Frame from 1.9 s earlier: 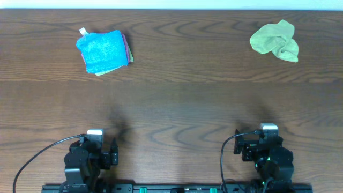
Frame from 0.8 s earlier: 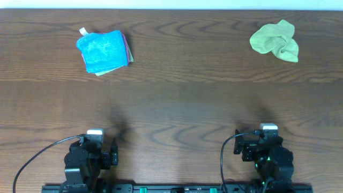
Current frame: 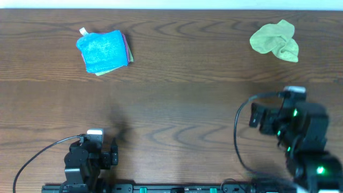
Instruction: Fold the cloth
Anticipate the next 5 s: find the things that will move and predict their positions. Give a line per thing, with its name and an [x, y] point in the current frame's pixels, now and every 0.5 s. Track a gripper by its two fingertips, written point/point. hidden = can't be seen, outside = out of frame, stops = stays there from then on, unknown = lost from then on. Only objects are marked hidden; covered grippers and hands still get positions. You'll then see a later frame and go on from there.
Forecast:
light green cloth: [276, 41] [276, 41] [276, 41] [276, 41] [276, 41] [276, 41] [275, 42] [272, 75] [242, 99] [178, 103] [192, 92]
robot's right gripper: [253, 104]/[284, 108] [277, 55]/[307, 67] [284, 48]/[310, 59] [283, 43]/[305, 52] [283, 41]/[303, 49] [278, 48]/[295, 55] [287, 55]/[287, 55] [293, 51]/[293, 51] [251, 88]/[251, 88] [179, 89]/[179, 89] [227, 55]/[247, 55]

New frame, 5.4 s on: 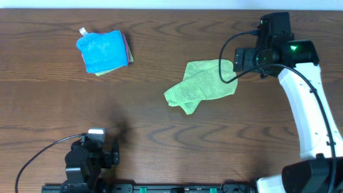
robot's left gripper: [89, 138]/[115, 139] [106, 134]/[129, 134] [127, 102]/[144, 95] [156, 105]/[168, 90] [154, 111]/[165, 93] [163, 102]/[175, 86] [168, 103]/[181, 88] [177, 93]/[178, 93] [182, 90]/[182, 89] stops
robot's right gripper: [235, 62]/[265, 65] [238, 75]/[257, 83] [234, 84]/[251, 92] [234, 83]/[250, 91] [234, 84]/[250, 92] [233, 84]/[250, 92] [233, 85]/[250, 93] [233, 85]/[250, 93] [233, 82]/[249, 90] [228, 82]/[240, 90] [222, 82]/[235, 90]

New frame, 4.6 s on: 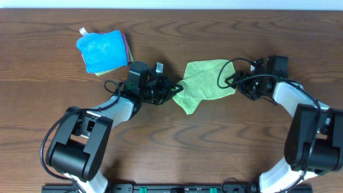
light green cloth: [205, 84] [204, 84] [203, 84] [202, 74] [201, 62] [199, 50] [208, 60] [215, 69] stops
robot's left gripper: [182, 88]/[182, 87] [181, 87]/[181, 87] [180, 87]/[180, 86] [175, 73]/[175, 72] [170, 40]/[170, 40] [161, 30]/[161, 30] [155, 32]/[156, 31] [166, 46]/[166, 45] [176, 90]/[189, 81] [188, 95]/[200, 89] [189, 90]/[202, 84]
robot's right gripper: [226, 80]/[237, 88] [223, 82]/[235, 90] [222, 81]/[231, 86] [226, 86]/[226, 86] [240, 55]/[240, 55] [238, 39]/[238, 39] [236, 38]/[236, 38] [238, 55]/[238, 55] stops

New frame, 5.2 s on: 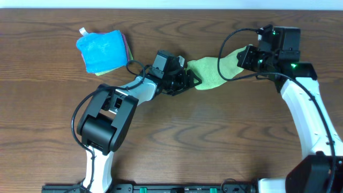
light green cloth: [215, 70] [215, 70] [215, 70] [216, 70] [213, 65] [204, 45] [195, 55] [196, 77] [199, 91] [202, 86] [202, 78]
robot's left gripper: [189, 87]/[201, 81] [193, 85]/[204, 78] [197, 85]/[206, 80] [201, 84]/[202, 84] [187, 58]/[187, 58] [172, 21]/[172, 21] [162, 55]/[163, 55] [163, 87]/[164, 87] [162, 110]/[162, 110] [175, 86]/[175, 86] [171, 70]/[171, 70]
robot's right gripper: [238, 55]/[238, 55] [238, 55]/[238, 55] [238, 55]/[238, 55] [237, 56]/[237, 56] [237, 54]/[237, 54] [232, 33]/[232, 33] [226, 61]/[226, 61] [220, 88]/[220, 88] [223, 113]/[223, 113] [227, 97]/[227, 97] [235, 84]/[235, 84]

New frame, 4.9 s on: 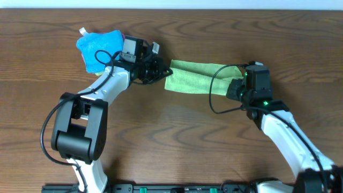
light green cloth: [202, 78] [202, 77] [203, 76] [204, 76] [204, 76] [205, 77] [205, 77] [204, 77] [203, 77] [197, 76] [189, 75]
robot's left gripper: [171, 72]/[172, 72] [169, 65]/[170, 65] [170, 65]/[170, 65] [166, 65]/[171, 62] [175, 54]/[177, 52] [189, 64]/[190, 64] [184, 71]/[184, 71] [184, 72]/[184, 72] [183, 73]/[183, 73] [182, 74]/[183, 74] [177, 74]/[178, 74]
robot's right gripper: [235, 84]/[235, 84] [234, 77]/[234, 77] [234, 76]/[234, 76] [232, 74]/[243, 77] [233, 72]/[255, 81] [231, 83]/[251, 96] [229, 83]/[246, 97] [230, 76]/[236, 82] [232, 73]/[232, 73] [210, 72]/[210, 72] [196, 63]/[196, 63]

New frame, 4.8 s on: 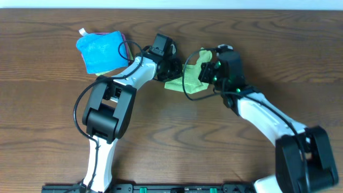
light green cloth: [192, 75] [185, 75] [183, 76] [182, 76] [182, 77] [182, 77] [183, 77] [183, 77] [184, 77] [184, 77] [187, 74]
robot's left gripper: [181, 75]/[182, 74] [162, 67]/[162, 67] [151, 63]/[151, 63] [146, 63]/[146, 63] [138, 61]/[138, 61] [135, 62]/[141, 59] [141, 67]/[156, 58] [156, 89]/[169, 80] [166, 91]/[178, 80] [171, 87]/[180, 80] [179, 78]/[179, 78]
robot's right gripper: [202, 65]/[202, 65] [191, 66]/[191, 66] [181, 73]/[181, 73] [168, 73]/[180, 74] [157, 78]/[170, 79] [160, 75]/[180, 76] [216, 84]/[242, 84] [237, 128]/[262, 129] stops

